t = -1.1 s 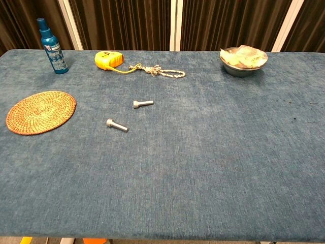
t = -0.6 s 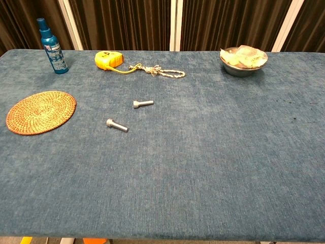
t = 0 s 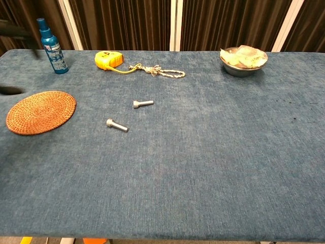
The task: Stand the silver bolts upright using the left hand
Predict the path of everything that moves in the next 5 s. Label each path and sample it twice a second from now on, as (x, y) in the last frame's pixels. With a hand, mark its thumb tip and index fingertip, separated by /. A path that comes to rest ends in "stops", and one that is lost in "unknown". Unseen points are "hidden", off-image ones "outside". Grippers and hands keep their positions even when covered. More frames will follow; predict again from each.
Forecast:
silver bolt: (143, 104) (143, 104) (143, 104) (143, 104) (143, 104) (146, 103) (152, 102) (155, 95) (149, 98) (150, 101) (150, 101)
white robot hand with black fingers: (23, 91)/(38, 57) (113, 96)/(122, 76) (142, 106)/(145, 94) (150, 108)/(151, 98) (152, 108)/(152, 101) (155, 104)/(153, 98) (160, 95)/(155, 93) (158, 89)/(154, 87) (151, 92)/(147, 89) (153, 88)/(149, 87) (155, 82)/(152, 79)

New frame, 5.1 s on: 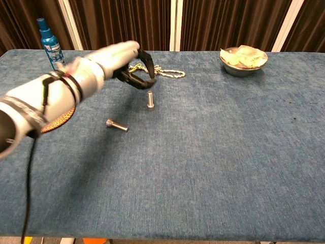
silver bolt: (117, 126) (117, 126) (117, 126) (117, 125) (118, 124) (119, 118) (120, 107) stops
white robot hand with black fingers: (155, 81)/(153, 78) (112, 111)/(120, 97) (121, 131)/(127, 119) (121, 130)/(125, 121) (122, 129)/(124, 123) (124, 121)/(124, 116) (123, 108)/(123, 102) (119, 107)/(121, 102) (119, 108)/(123, 100) (90, 92)/(98, 73) (47, 70)/(59, 42)

